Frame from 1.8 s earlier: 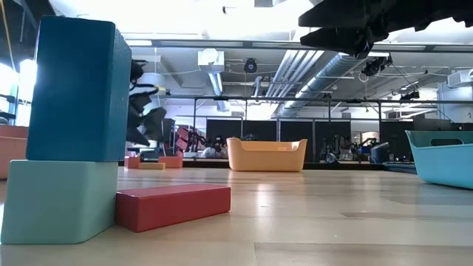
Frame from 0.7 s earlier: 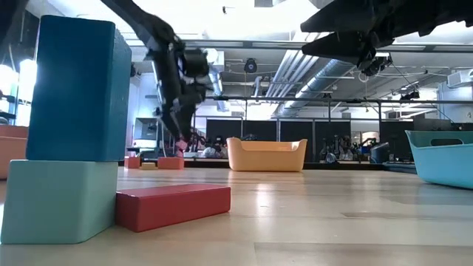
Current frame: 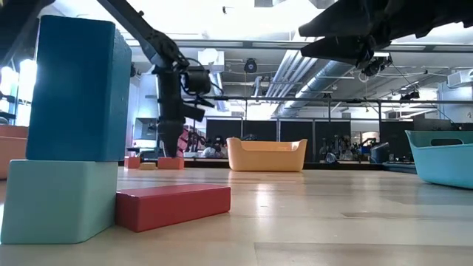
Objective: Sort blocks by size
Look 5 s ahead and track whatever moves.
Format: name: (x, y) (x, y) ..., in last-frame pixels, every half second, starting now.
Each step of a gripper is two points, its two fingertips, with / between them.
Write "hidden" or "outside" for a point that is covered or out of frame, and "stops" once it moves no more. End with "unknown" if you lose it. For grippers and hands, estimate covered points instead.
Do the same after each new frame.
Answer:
red rectangular block: (171, 163) (172, 163) (173, 163) (174, 164) (176, 164) (178, 164) (180, 165) (194, 136) (249, 71) (261, 137) hidden
robot's left gripper: (175, 150)/(174, 156) (176, 158)/(173, 163) (185, 146)/(180, 150) (169, 154)/(179, 155) (168, 159)/(184, 160) (183, 153)/(195, 154) (172, 167)/(187, 168) (181, 159)/(184, 160) (251, 73)/(254, 72) (261, 138)/(264, 139) (254, 126)/(259, 130)
robot's right gripper: (299, 33)/(301, 52) (301, 38)/(302, 56) (302, 38)/(302, 57) (302, 40)/(302, 59) (305, 50)/(305, 67) (306, 54)/(306, 70) (309, 53)/(308, 71) outside/(341, 15) outside/(359, 10) outside/(357, 13) outside/(355, 12)

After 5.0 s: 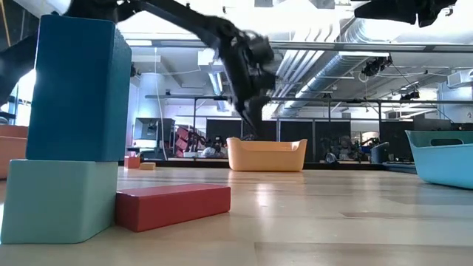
robot's left gripper: (254, 126)/(259, 130) (281, 58)/(287, 51) outside outside (237, 2)/outside (240, 13)/(251, 0) (244, 20)/(255, 7) (243, 22)/(254, 9) (243, 22)/(254, 10) outside outside
robot's right gripper: outside/(355, 12) (351, 2)/(351, 25) outside/(340, 16) outside outside outside outside outside outside (368, 39)/(364, 46) outside

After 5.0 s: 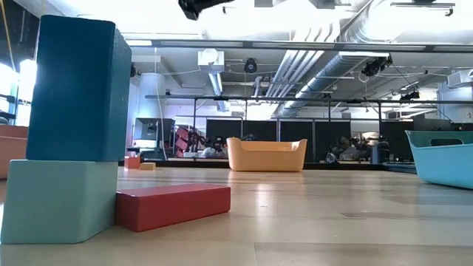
robot's left gripper: outside outside outside outside outside outside outside (190, 35)/(195, 32) (2, 124)/(6, 131) outside (129, 35)/(142, 21)
robot's right gripper: outside outside outside outside outside outside outside (312, 39)/(308, 59) stops

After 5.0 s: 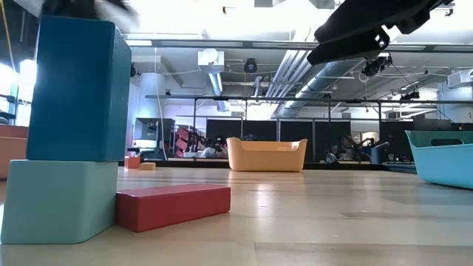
dark red block: hidden hidden hidden hidden hidden hidden (7, 173) hidden (9, 164) (69, 157) (169, 146)
robot's left gripper: (129, 35)/(142, 21) outside outside outside outside outside outside outside (11, 195)/(6, 203) (206, 106)/(211, 103) (261, 103)/(265, 102)
robot's right gripper: (314, 41)/(309, 61) (304, 21)/(300, 45) (306, 21)/(300, 44) (306, 21)/(300, 44) (306, 21)/(300, 44) (306, 21)/(300, 44) (306, 23)/(301, 46) (306, 23)/(301, 46) (307, 25)/(301, 47) (338, 5)/(327, 27) (359, 2)/(356, 14)

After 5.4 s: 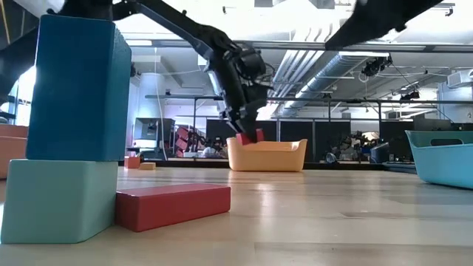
small red cube: (132, 163) (132, 163) (132, 163) (132, 163) (132, 163) (132, 163) (130, 162) (129, 148) (155, 111) (211, 65) (267, 19)
robot's left gripper: (250, 142)/(253, 142) (243, 142)/(249, 143) (258, 102)/(264, 97) (165, 112)/(178, 114) (140, 130)/(152, 132) (127, 152)/(140, 154) (135, 162)/(145, 163) (133, 146)/(138, 147) (155, 122)/(160, 122) (249, 58)/(252, 49) outside
robot's right gripper: (325, 47)/(334, 44) (316, 66)/(327, 58) (324, 76)/(323, 72) (317, 74)/(320, 67) (306, 79)/(308, 72) (306, 79)/(307, 73) (306, 80)/(308, 75) (307, 82)/(310, 77) (313, 88)/(316, 83) (304, 68)/(309, 67) (312, 6)/outside

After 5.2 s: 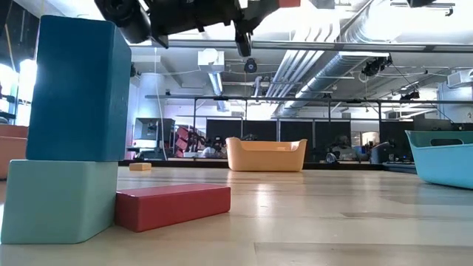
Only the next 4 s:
robot's left gripper: outside outside outside outside outside outside (294, 17)/outside (295, 21)/outside outside
robot's right gripper: outside (294, 6)/outside outside outside outside/(420, 4) outside outside (471, 141)/outside outside

